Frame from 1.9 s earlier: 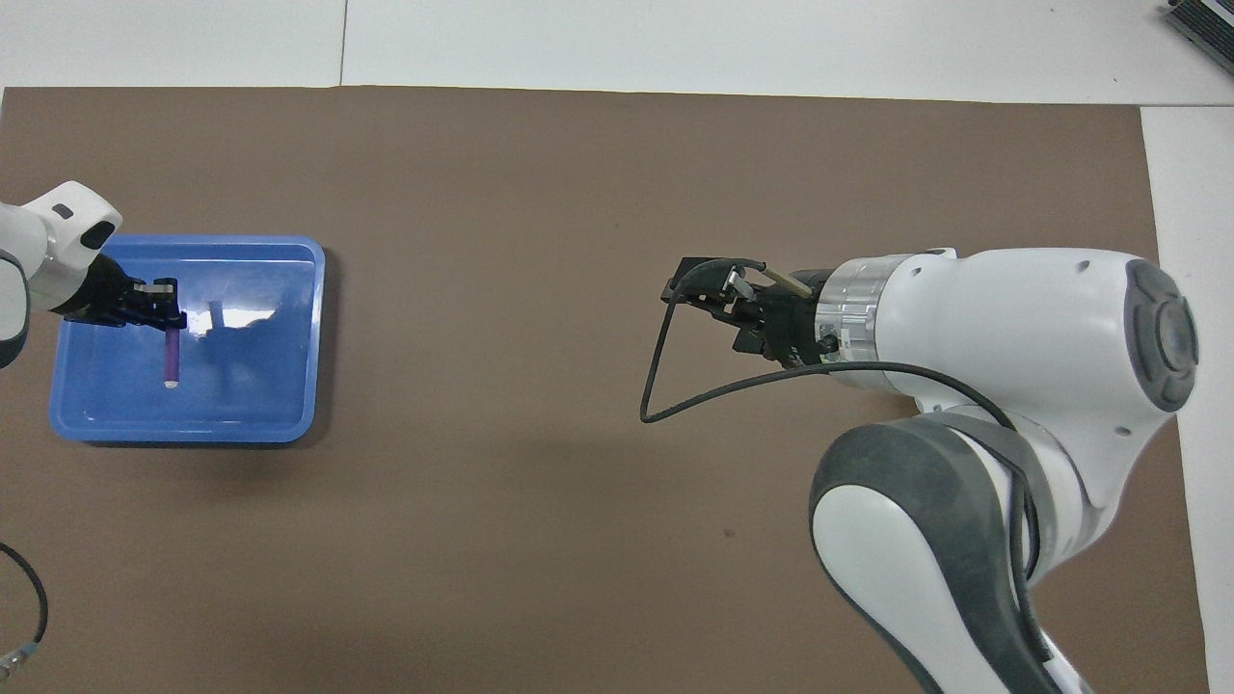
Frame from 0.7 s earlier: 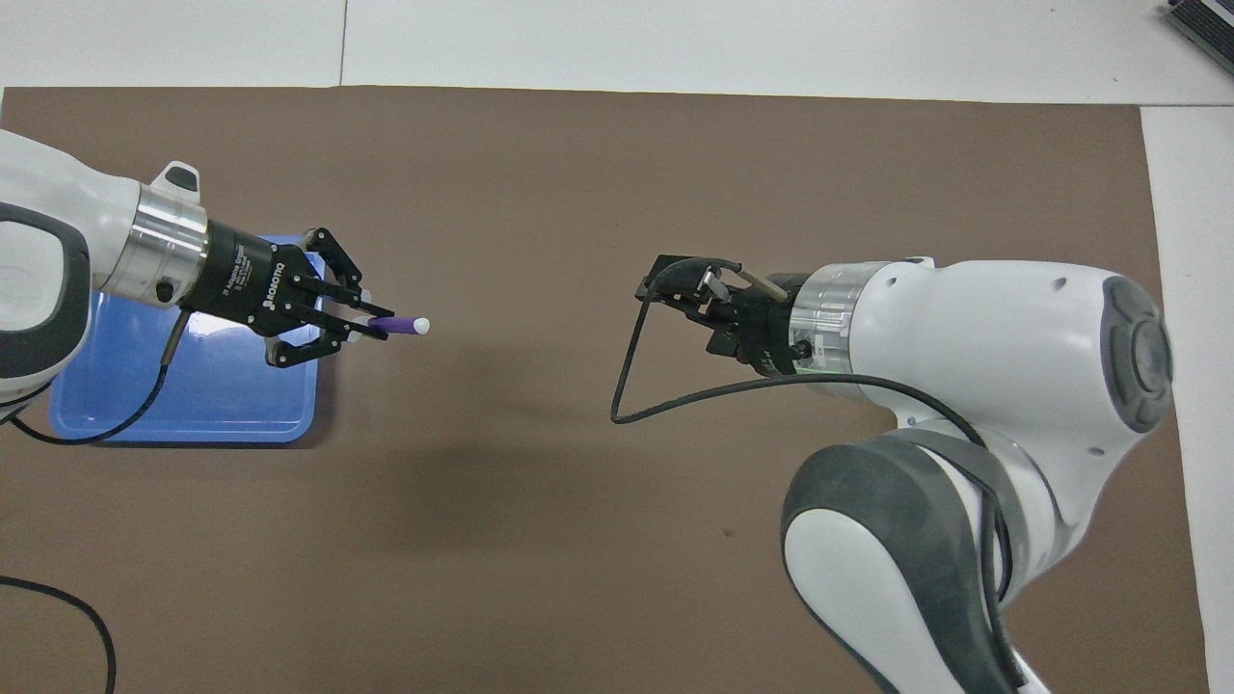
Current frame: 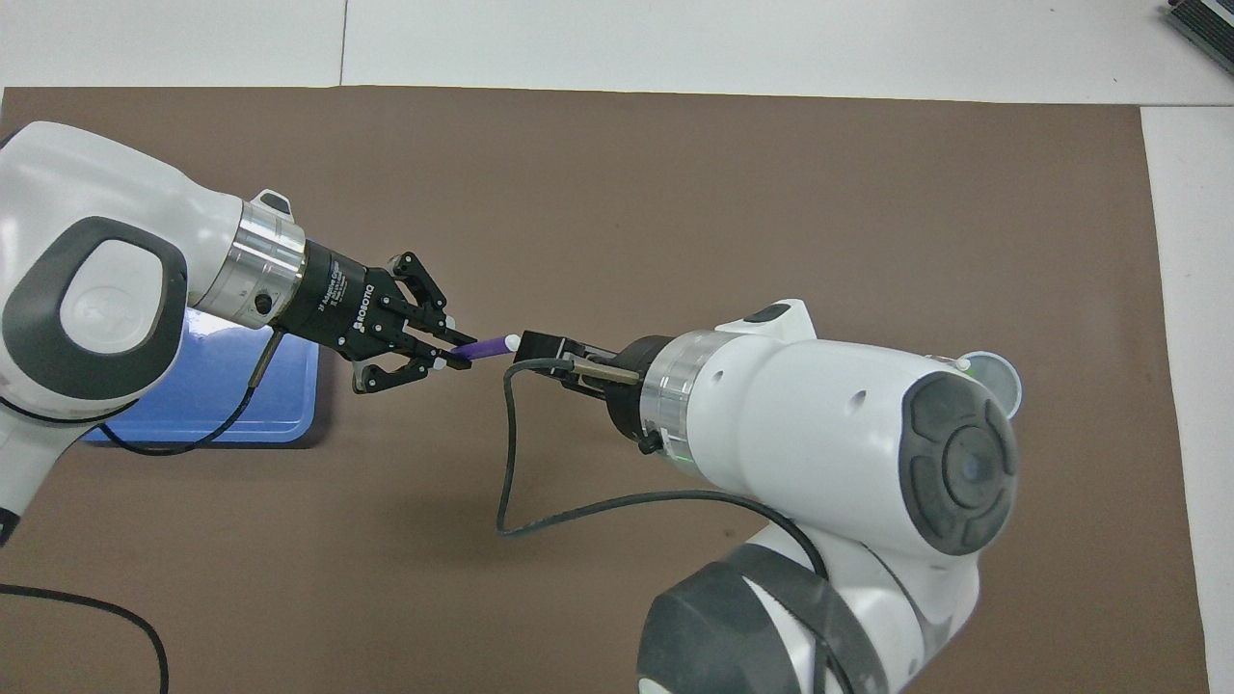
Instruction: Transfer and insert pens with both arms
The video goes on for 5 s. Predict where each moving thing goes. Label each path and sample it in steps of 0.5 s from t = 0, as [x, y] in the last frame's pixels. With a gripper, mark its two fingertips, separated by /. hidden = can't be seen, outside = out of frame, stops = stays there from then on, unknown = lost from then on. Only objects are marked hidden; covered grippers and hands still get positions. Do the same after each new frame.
purple pen: [480, 349] [514, 363] [524, 364] [526, 364] [526, 364] [528, 366] [532, 368] [571, 369] [689, 365] [890, 358] [993, 365]
robot's left gripper: [469, 345]/[465, 360] [501, 358]/[498, 374] [515, 361]/[512, 377] [516, 361]/[512, 378] [516, 361]/[513, 377] [517, 362]/[514, 378] [522, 365]/[519, 381] [527, 358]/[520, 395] [523, 333]/[502, 423] [446, 344]/[419, 425] [282, 315]/[250, 393]
robot's right gripper: [618, 383]/[533, 353] [596, 343]/[511, 311] [593, 349]/[508, 318] [594, 361]/[512, 333] [588, 368]/[510, 342] [582, 369]/[511, 346] [549, 361]/[532, 355] [561, 365]/[545, 360] [700, 351]/[684, 349] [934, 335]/[918, 340] [1016, 337]/[1002, 344]

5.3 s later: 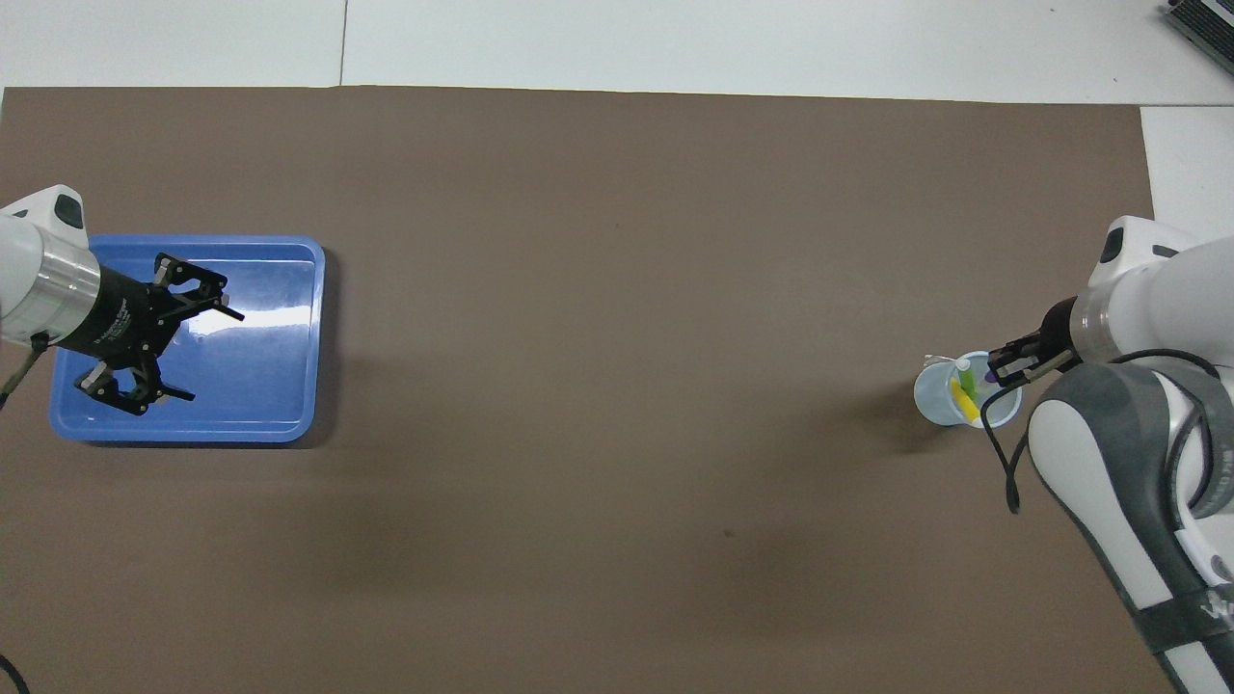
robot's left gripper: [235, 316]/[191, 390] [99, 304]/[22, 361] [19, 321]/outside [50, 337]/outside [92, 341]/outside [117, 326]/[7, 337] [109, 326]/outside stops
robot's right gripper: [1012, 350]/[999, 357] [1024, 351]/[988, 370] [1069, 326]/[986, 362] [1075, 326]/[984, 365] [1101, 327]/[1002, 360] [1084, 322]/[988, 354] [1081, 322]/[985, 351] [1114, 321]/[1014, 336] [1168, 314]/[1066, 317] stops

